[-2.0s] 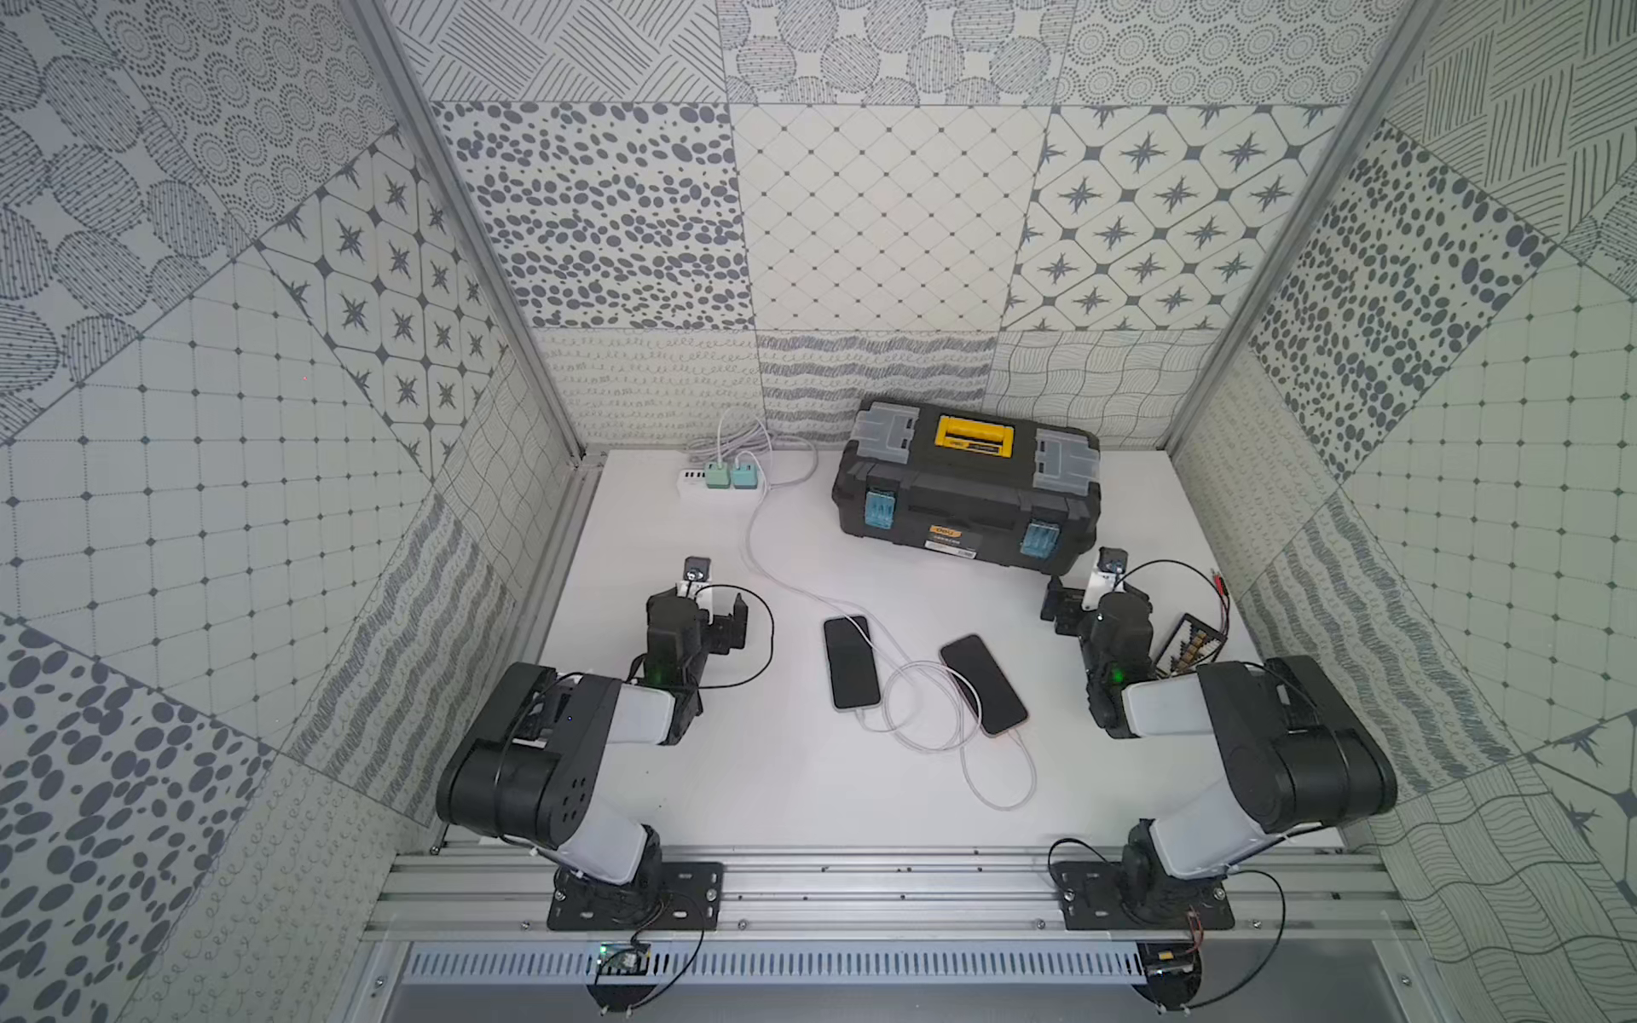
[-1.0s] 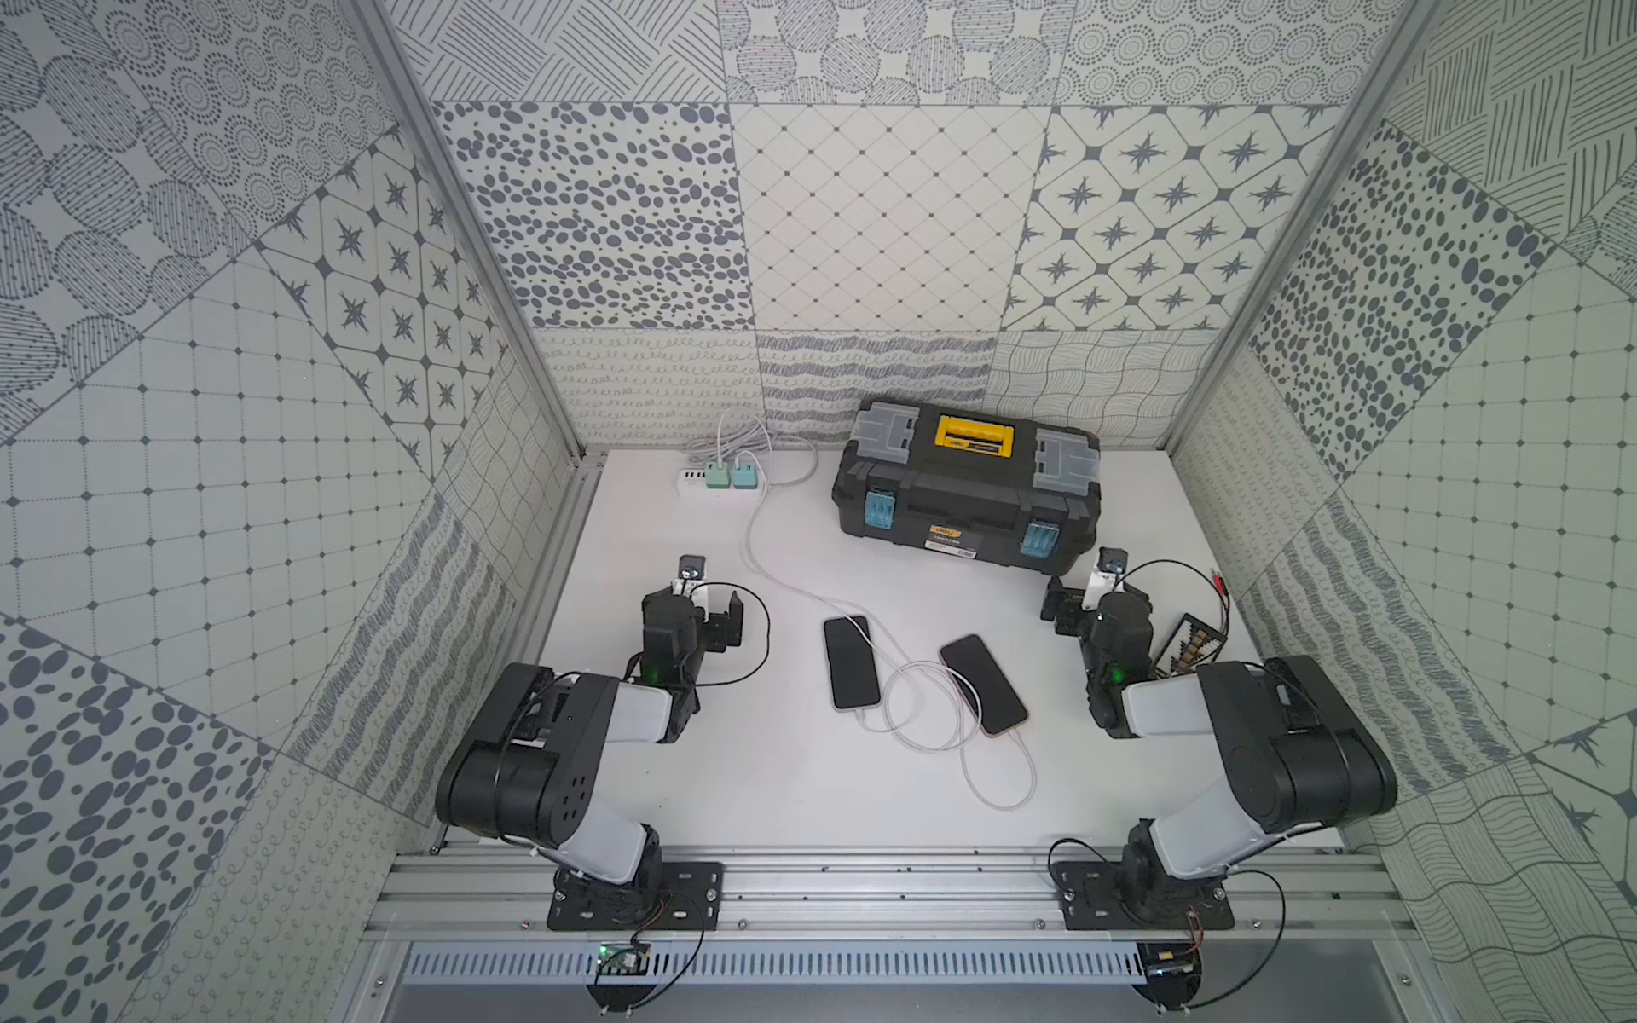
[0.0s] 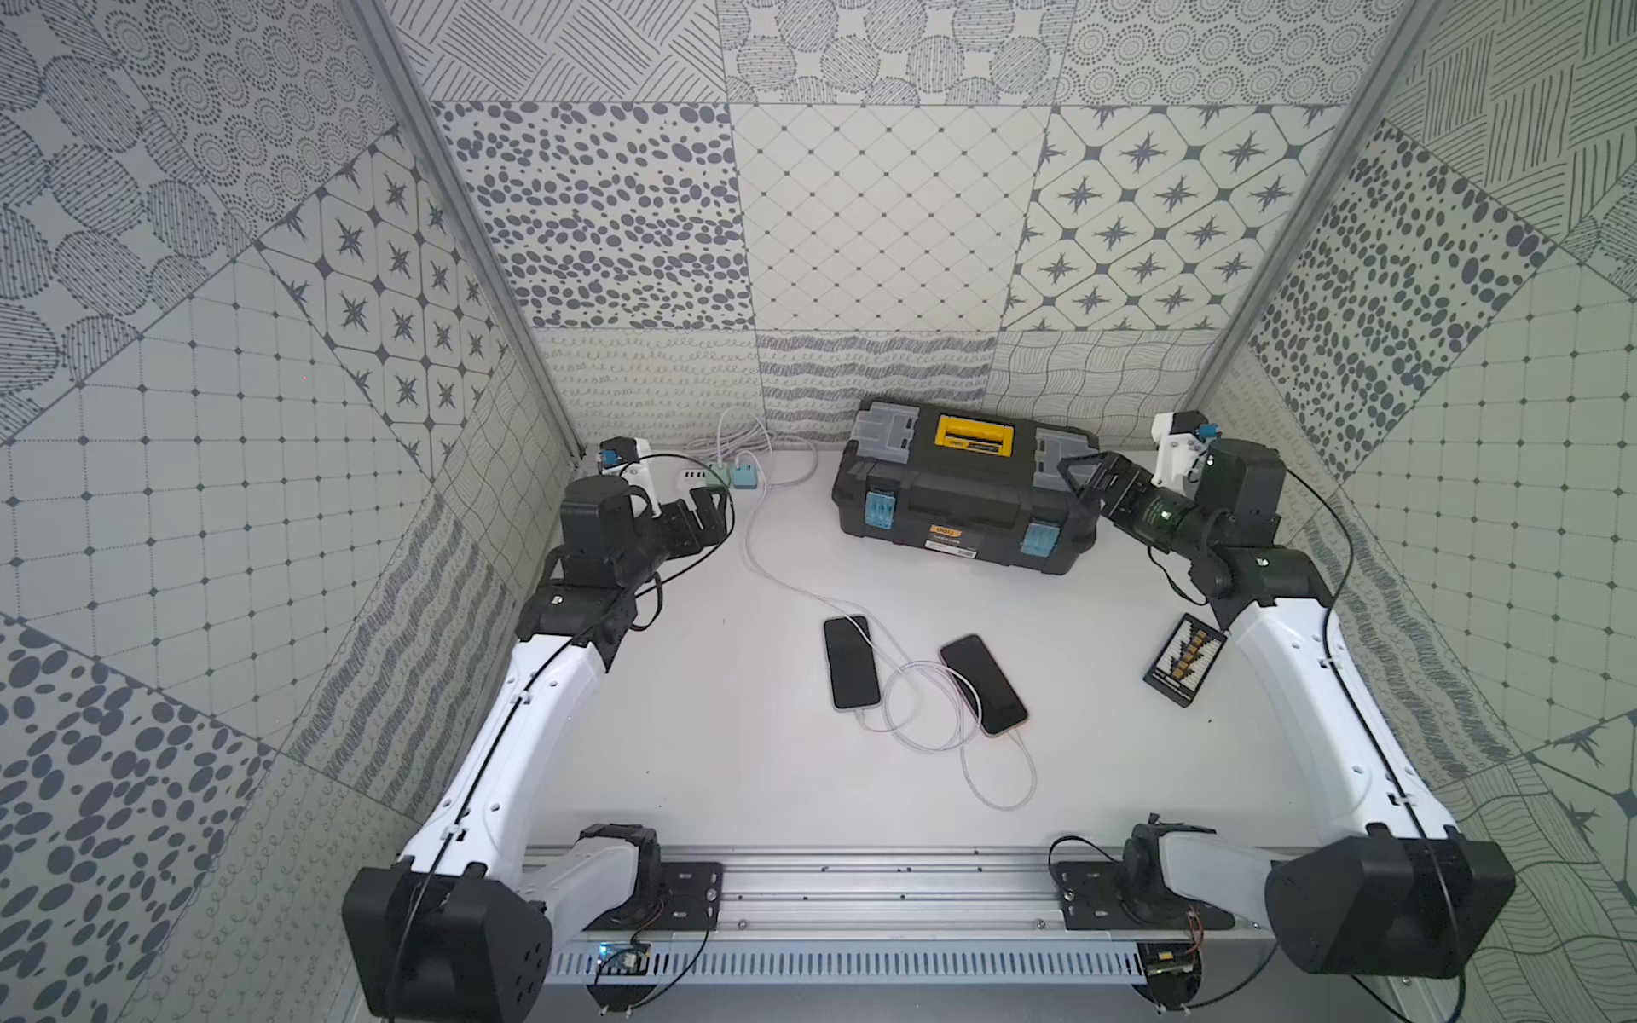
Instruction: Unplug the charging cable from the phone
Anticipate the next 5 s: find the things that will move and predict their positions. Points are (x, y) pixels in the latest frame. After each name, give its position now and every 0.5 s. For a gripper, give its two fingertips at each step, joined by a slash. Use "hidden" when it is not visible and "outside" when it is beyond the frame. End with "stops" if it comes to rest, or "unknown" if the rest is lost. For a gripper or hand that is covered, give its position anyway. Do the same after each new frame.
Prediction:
pink-edged phone: (985, 683) (985, 683) (985, 683) (984, 683) (984, 681) (994, 674) (1008, 659) stops
robot's left gripper: (663, 508)/(723, 492) (746, 607)/(802, 595) (775, 646)/(832, 635) stops
robot's right gripper: (1060, 464)/(1099, 491) (984, 592)/(1045, 604) (992, 698)/(1059, 693) (985, 734)/(1050, 723) (980, 736)/(1044, 724) (976, 702)/(1039, 697) (990, 677)/(1052, 684) (977, 651)/(1036, 649) (982, 657)/(1033, 659) (986, 676)/(1047, 677) (984, 680)/(1043, 681)

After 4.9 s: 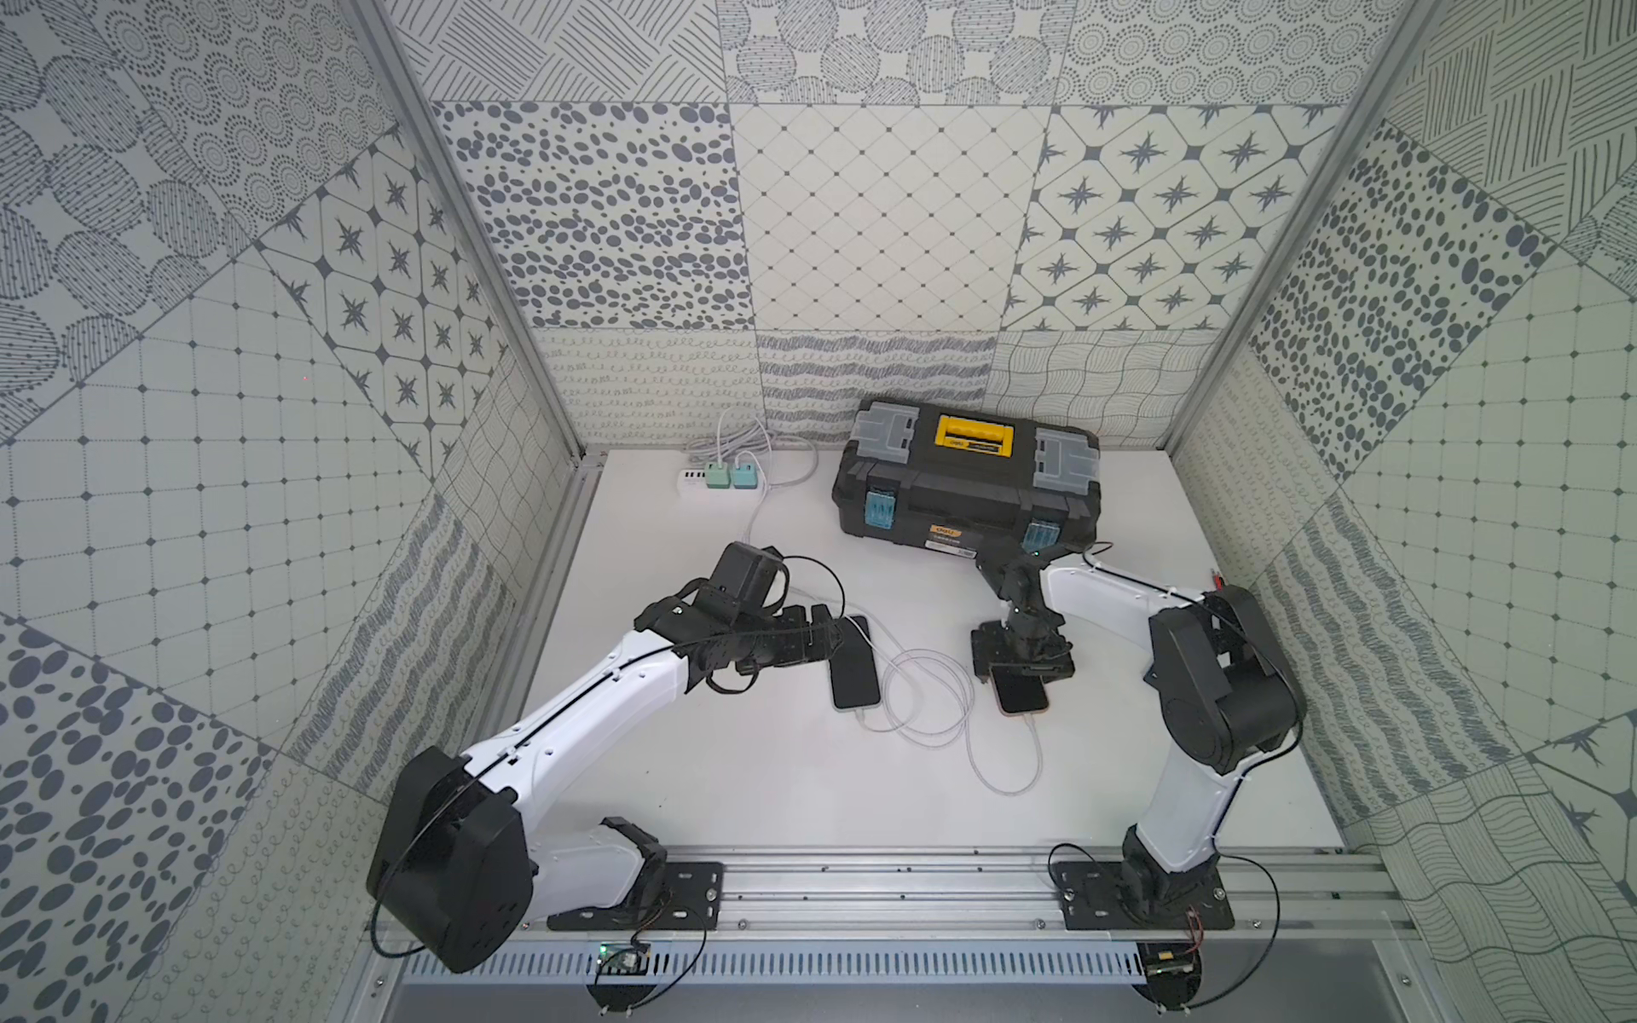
pink-edged phone: (1015, 668) (1013, 668) (1015, 668) (1013, 668) (1025, 655) (1028, 617) (1036, 601) (1048, 595) (1058, 588) stops
robot's left gripper: (785, 651)/(841, 638) (784, 651)/(839, 637) (783, 652)/(839, 638) (784, 655)/(839, 640) (793, 649)/(843, 635) (859, 628)/(895, 625) (954, 637)/(987, 645) (999, 656)/(1028, 667) (1027, 655)/(1048, 663) stops
robot's right gripper: (984, 680)/(1043, 681) (983, 670)/(1043, 671) (986, 664)/(1040, 667) (986, 668)/(1036, 670) (997, 659)/(1049, 661) (1000, 602)/(1054, 609) (1008, 580)/(1063, 593) (1023, 572)/(1078, 592) (1035, 562)/(1088, 588) stops

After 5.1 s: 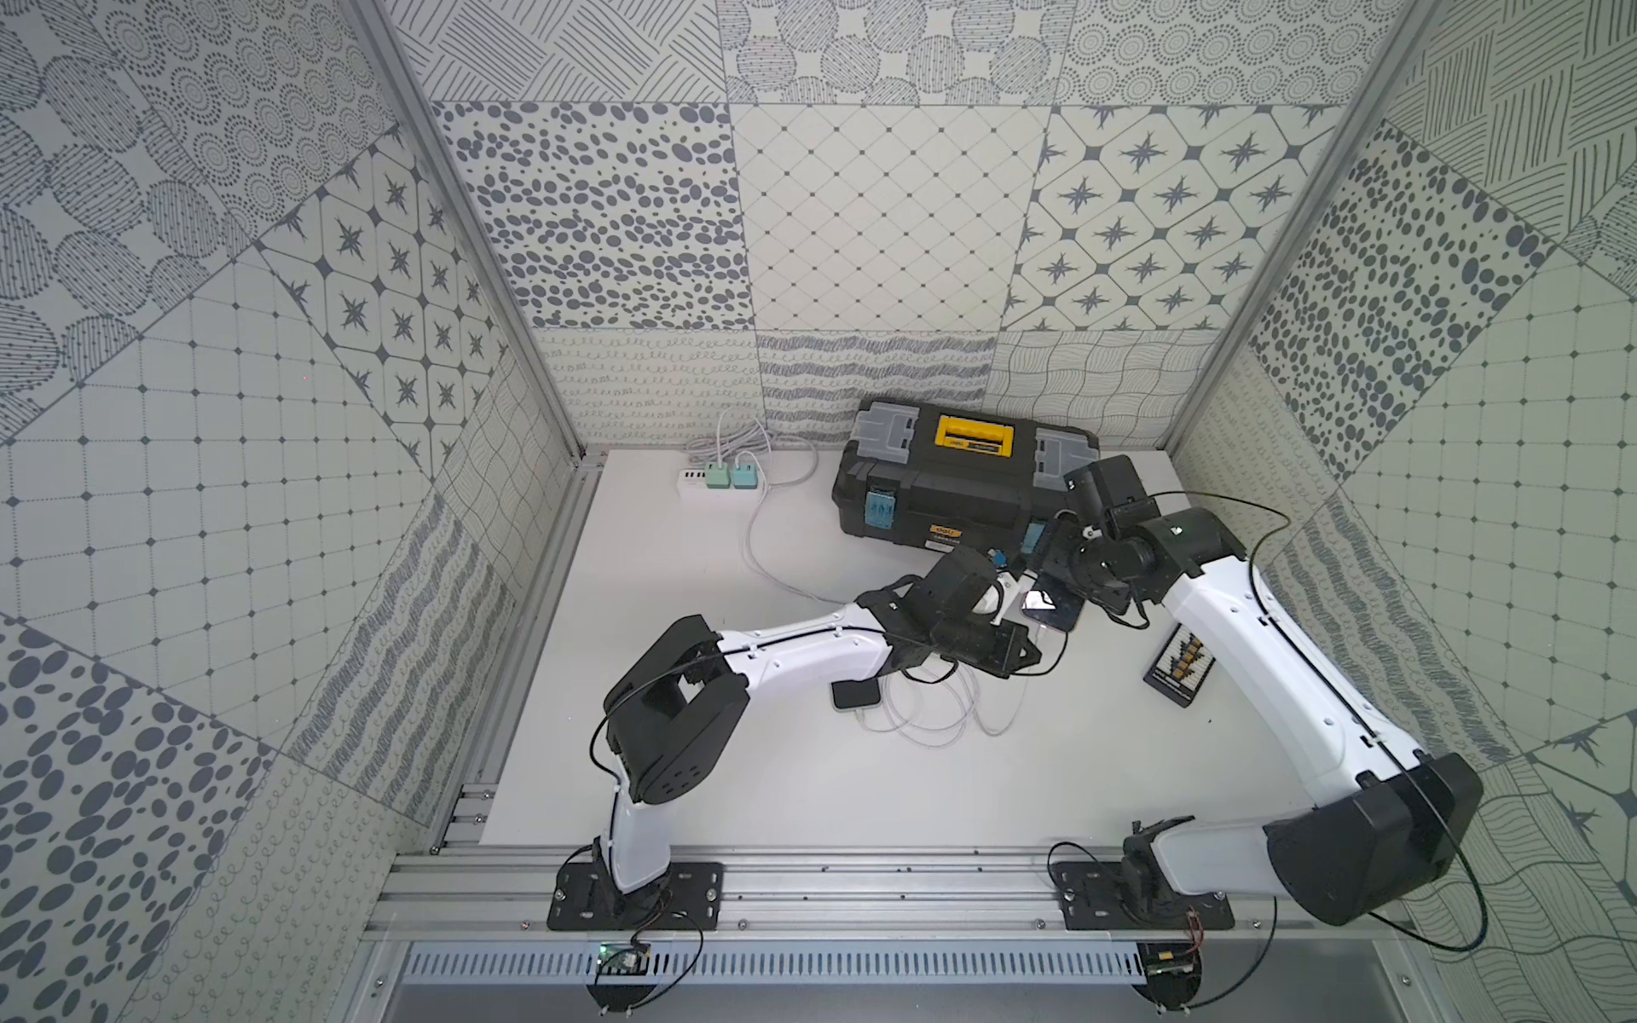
pink-edged phone: (1061, 586) (1061, 583) (1061, 583) (1074, 572) (1099, 566) (1136, 594) (1145, 609) (1146, 611) (1125, 613) (1061, 622) (1003, 634)
robot's left gripper: (1039, 659)/(1042, 660) (1040, 658)/(1042, 659) (1040, 658)/(1042, 658) (1045, 655)/(1047, 656) (1053, 652)/(1055, 653) (1065, 628)/(1067, 629) (1058, 627)/(1060, 628) (1038, 626)/(1071, 633) (1009, 621)/(1043, 628) (920, 635)/(957, 640) (850, 647)/(888, 650)
robot's right gripper: (1037, 557)/(1089, 585) (1037, 555)/(1089, 583) (1037, 554)/(1089, 583) (1052, 543)/(1103, 574) (1073, 536)/(1122, 569) (1128, 560)/(1176, 600) (1130, 577)/(1179, 617) (1128, 580)/(1178, 618) (1112, 582)/(1163, 616) (1032, 601)/(1086, 618) (975, 623)/(1030, 629)

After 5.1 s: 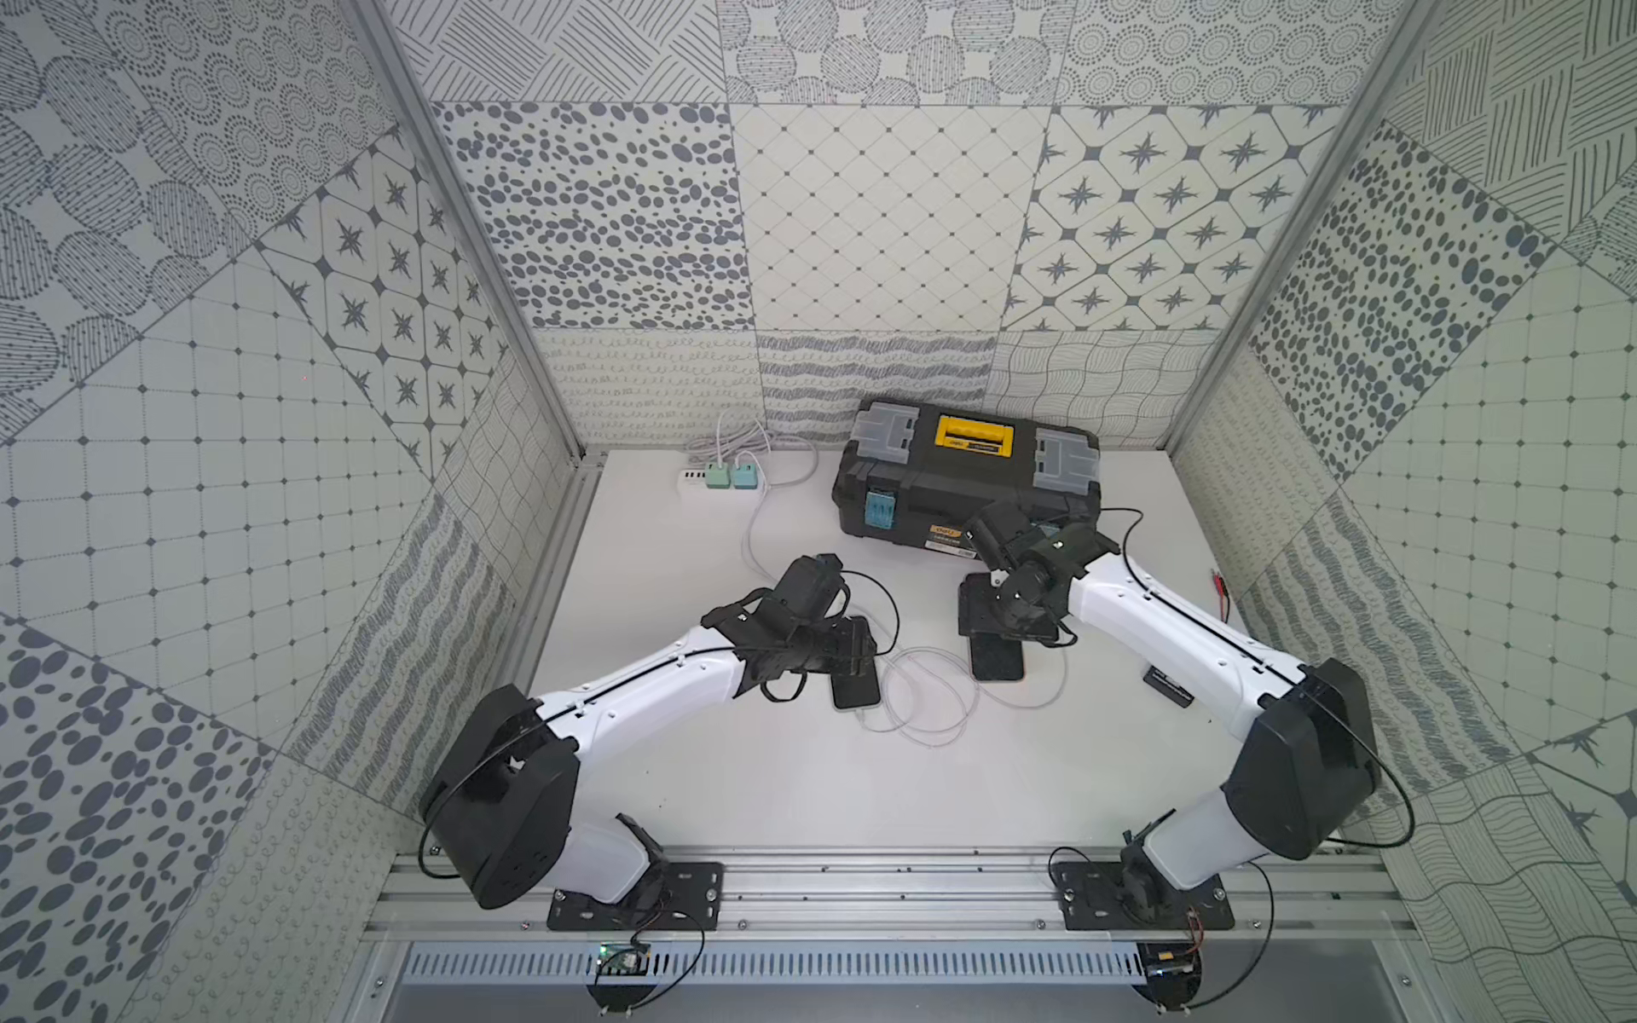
pink-edged phone: (992, 637) (992, 630) (1006, 630) (990, 641) (982, 646) (991, 638) (990, 629) (910, 626) (854, 650) (821, 669) (819, 681)
black phone with pale edge: (852, 662) (852, 662) (852, 662) (852, 662) (853, 662) (863, 659) (890, 655) stops
robot's left gripper: (837, 648)/(875, 650) (808, 662)/(847, 662) (807, 665)/(845, 665) (807, 673)/(845, 673) (814, 685)/(851, 684) (839, 679)/(874, 676) (866, 670)/(902, 668) (798, 654)/(838, 648) (736, 672)/(780, 662) (716, 687)/(762, 676) (712, 693)/(758, 682)
robot's right gripper: (966, 623)/(1020, 629) (962, 618)/(1015, 622) (983, 619)/(1035, 625) (958, 636)/(1009, 638) (951, 638)/(1003, 639) (964, 630)/(1017, 633) (966, 614)/(1020, 619) (880, 619)/(931, 617) (812, 653)/(862, 651) (792, 666)/(842, 668) (793, 680)/(843, 681)

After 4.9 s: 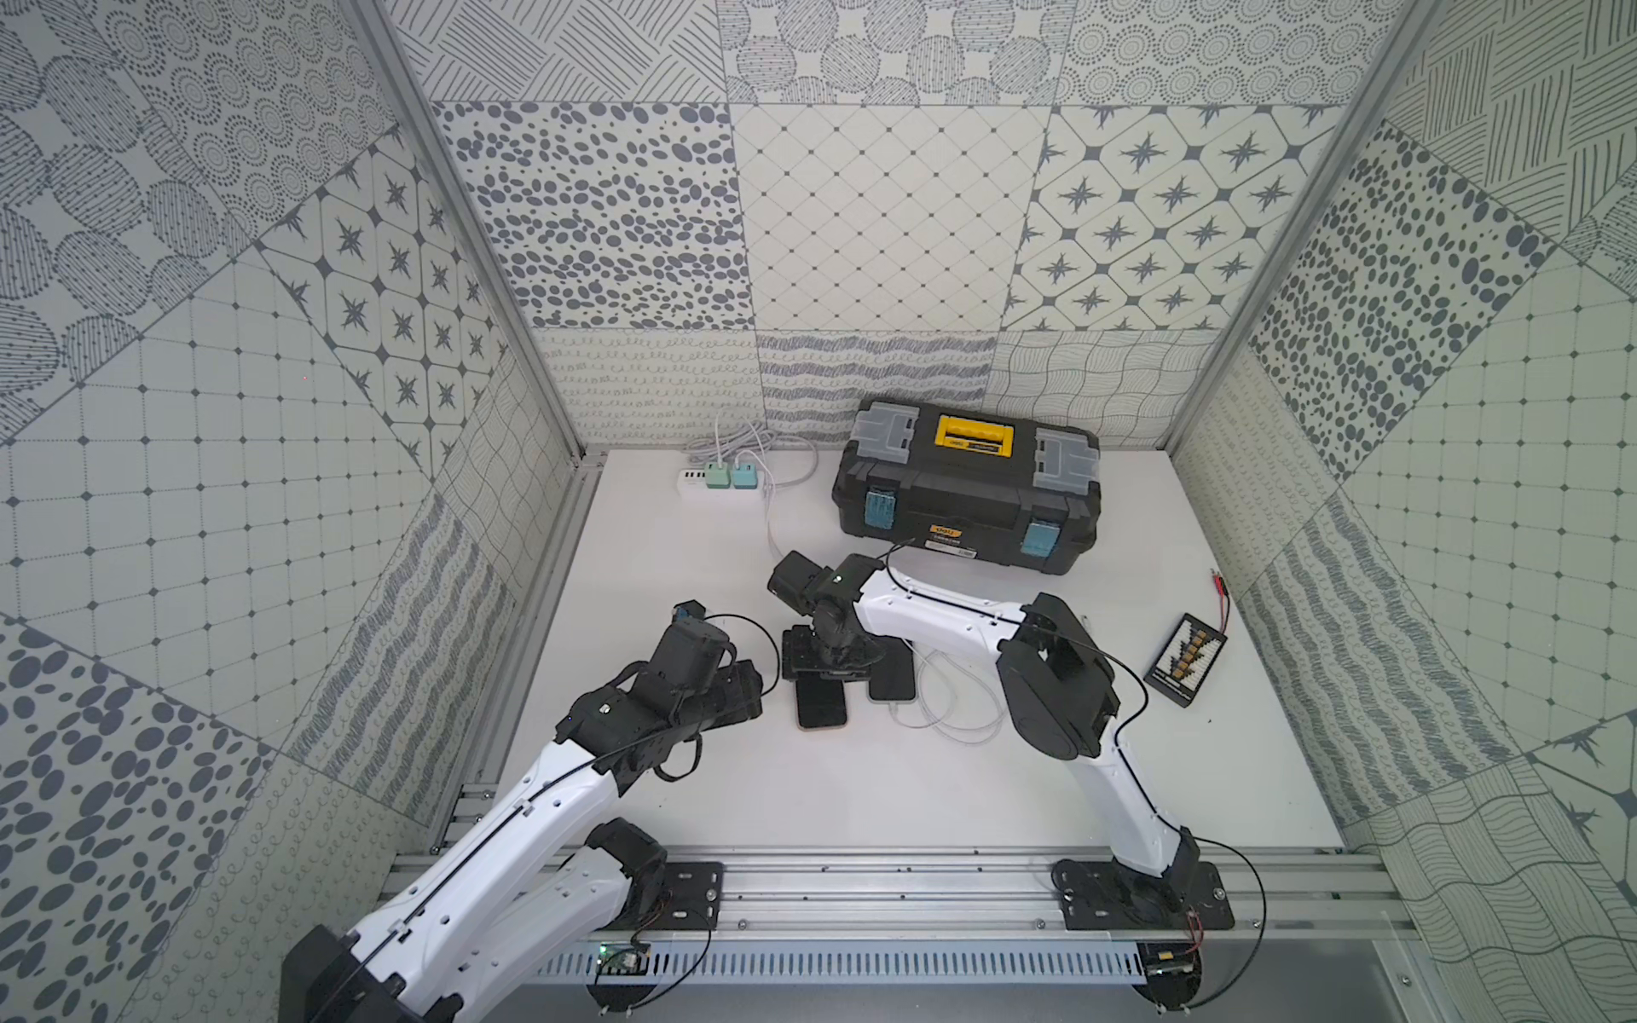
robot's left gripper: (713, 693)/(758, 681) (713, 694)/(758, 682) (713, 694)/(758, 683) (711, 694)/(756, 682) (712, 693)/(757, 680) (726, 675)/(771, 663) (792, 646)/(841, 638) (861, 654)/(914, 653) (874, 669)/(924, 672) stops
robot's right gripper: (791, 677)/(841, 679) (792, 682)/(842, 684) (790, 681)/(845, 684) (793, 689)/(846, 692) (784, 692)/(837, 695) (826, 640)/(879, 647) (916, 632)/(964, 640) (963, 637)/(1014, 649) (991, 644)/(1043, 662) stops

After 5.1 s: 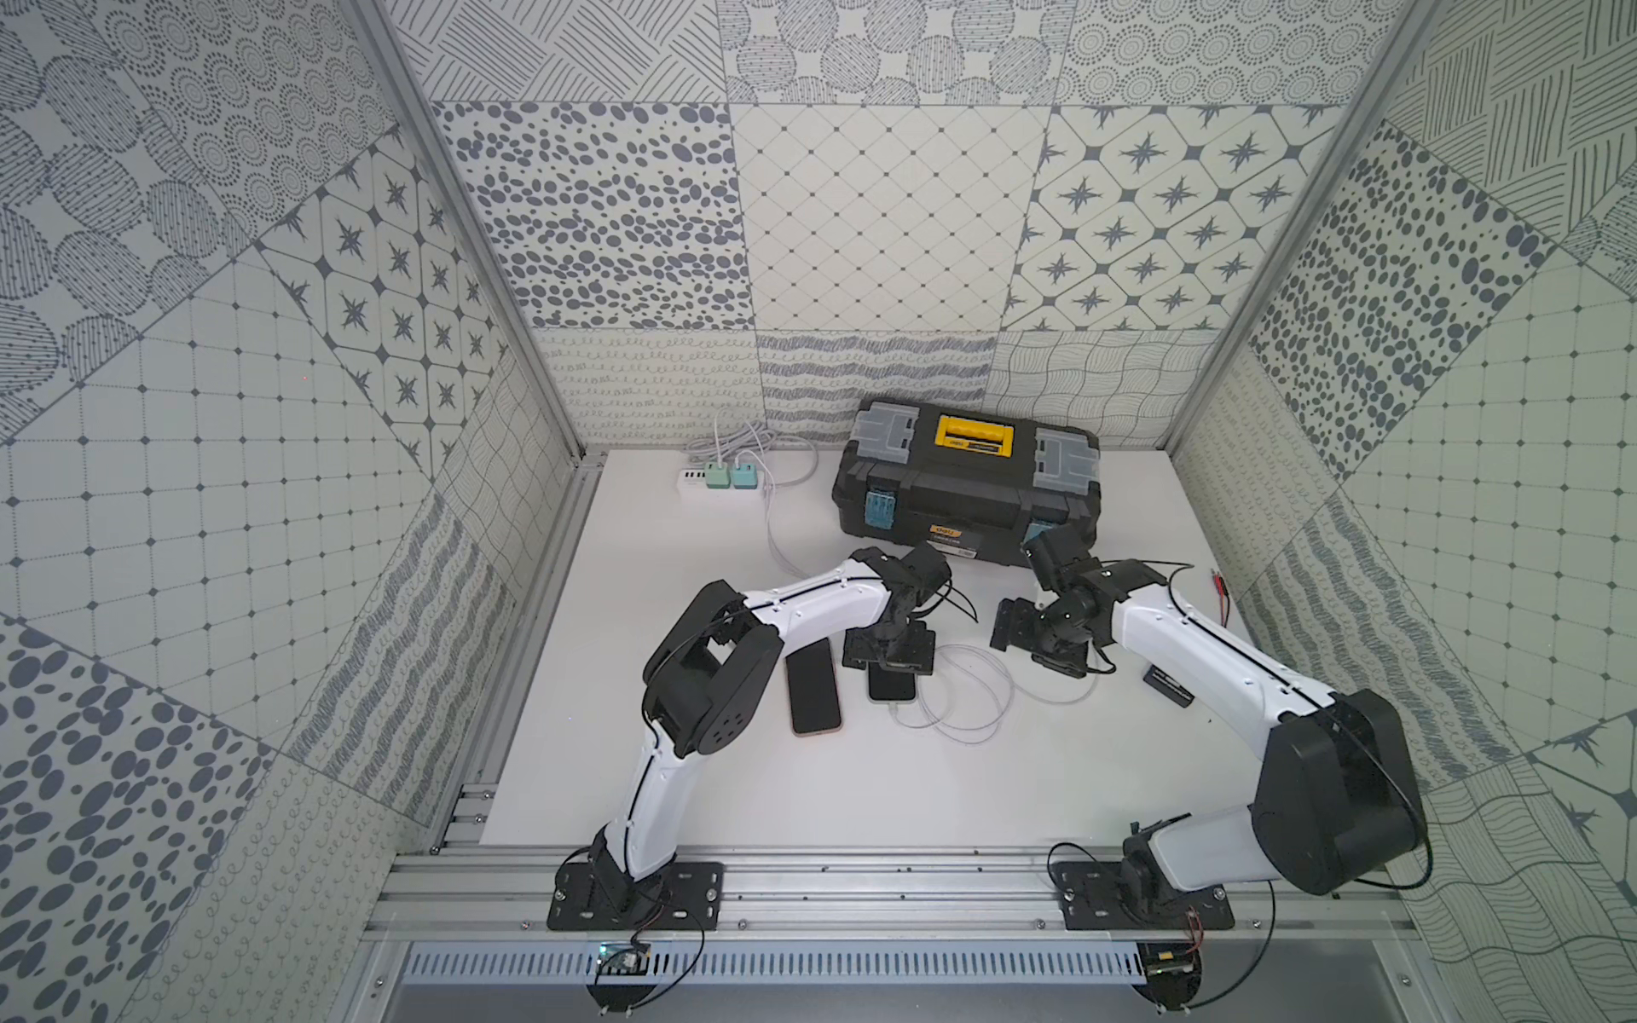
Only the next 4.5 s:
black phone with pale edge: (890, 655) (889, 655) (887, 655) (885, 655) (882, 655) (878, 655) (865, 655) (858, 657) (858, 643) (869, 605)
robot's left gripper: (868, 668)/(920, 673) (865, 666)/(916, 672) (861, 665)/(913, 671) (858, 664)/(910, 670) (859, 665)/(906, 668) (854, 665)/(901, 666) (841, 667)/(888, 665) (832, 670)/(881, 667) (828, 661)/(877, 655) (848, 615)/(898, 608)
robot's right gripper: (993, 642)/(1044, 662) (994, 641)/(1045, 662) (992, 639)/(1043, 661) (992, 638)/(1043, 660) (996, 640)/(1046, 662) (998, 637)/(1048, 660) (1000, 632)/(1049, 656) (998, 629)/(1046, 653) (991, 630)/(1039, 654) (951, 620)/(993, 634)

